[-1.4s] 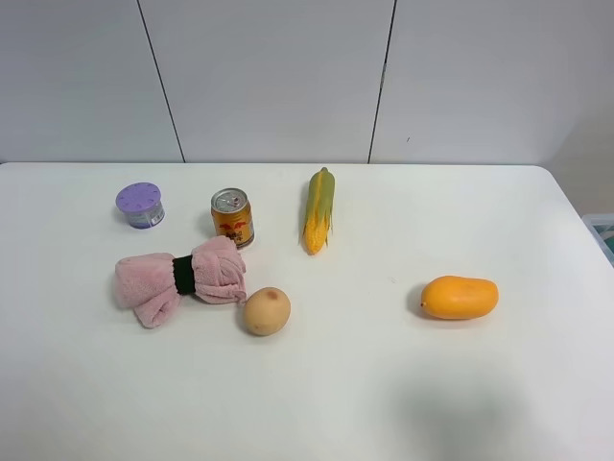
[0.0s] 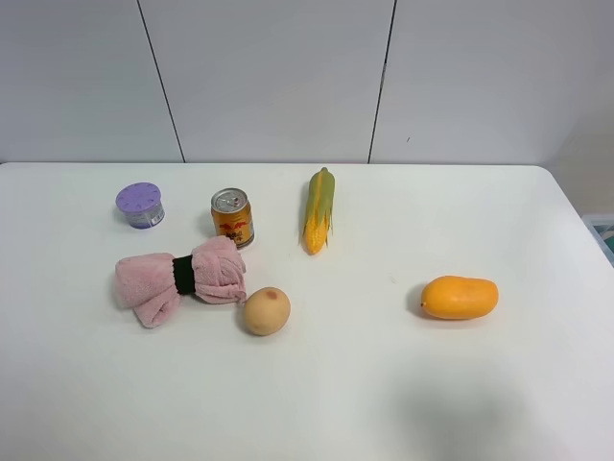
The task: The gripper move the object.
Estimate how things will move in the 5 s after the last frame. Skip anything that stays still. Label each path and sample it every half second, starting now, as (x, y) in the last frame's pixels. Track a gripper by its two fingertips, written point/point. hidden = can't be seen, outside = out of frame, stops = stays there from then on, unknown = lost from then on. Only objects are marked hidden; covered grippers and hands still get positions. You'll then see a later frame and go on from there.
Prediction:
pink rolled towel with black band: (179, 279) (179, 279) (179, 279) (179, 279) (179, 279) (179, 278) (176, 271) (167, 178) (278, 115) (341, 137) (381, 198)
black robot gripper: outside outside (134, 241)/(135, 215) (178, 281)/(172, 249) (190, 293)/(183, 259) (190, 297)/(183, 269) (187, 295)/(182, 273) (190, 199)/(191, 179) (307, 138)/(296, 118) (372, 155)/(355, 138) (410, 207)/(390, 195)

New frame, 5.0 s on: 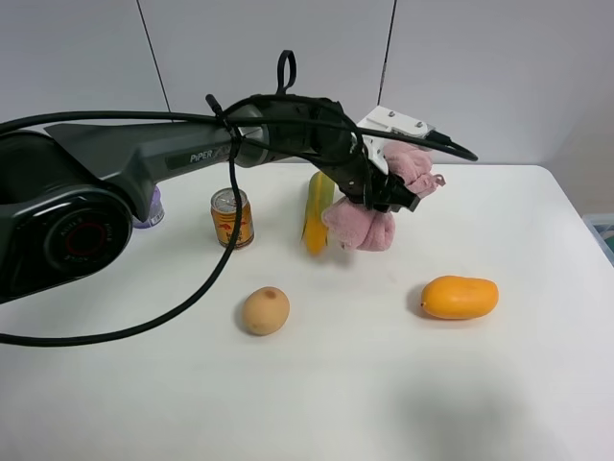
pink rolled towel with black band: (381, 198) (379, 221) (384, 231) stops
black robot gripper: (410, 207)/(390, 195) (409, 227)/(386, 213) (417, 215)/(388, 202) (384, 106)/(361, 106) (204, 61)/(185, 57) (26, 104)/(20, 89) outside outside outside outside outside

